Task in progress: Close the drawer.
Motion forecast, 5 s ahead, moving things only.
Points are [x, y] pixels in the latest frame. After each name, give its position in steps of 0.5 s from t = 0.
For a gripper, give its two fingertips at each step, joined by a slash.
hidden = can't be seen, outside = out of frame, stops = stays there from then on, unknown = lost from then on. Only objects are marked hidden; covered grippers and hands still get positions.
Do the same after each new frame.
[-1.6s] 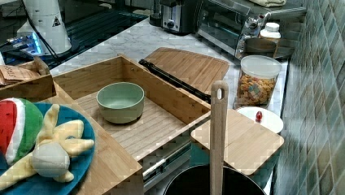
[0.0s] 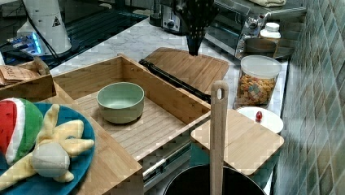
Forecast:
wooden drawer with black handle: [129, 110] [129, 110] [129, 110] [129, 110] [129, 110] [117, 118] [105, 126] [91, 135] [64, 151] [54, 157] [54, 157]
light green bowl: [121, 102] [121, 102] [121, 102] [121, 102] [121, 102] [106, 109] [91, 115] [79, 120] hidden hidden hidden
black robot gripper: [191, 54]/[195, 55] [190, 61]/[194, 62] [188, 69]/[193, 70] [185, 77]/[190, 79] [182, 86]/[187, 88] [170, 93]/[175, 95] [159, 100]/[163, 102] [145, 107]/[149, 110] [121, 119]/[125, 122] [111, 123]/[116, 127] [111, 123]/[116, 127]

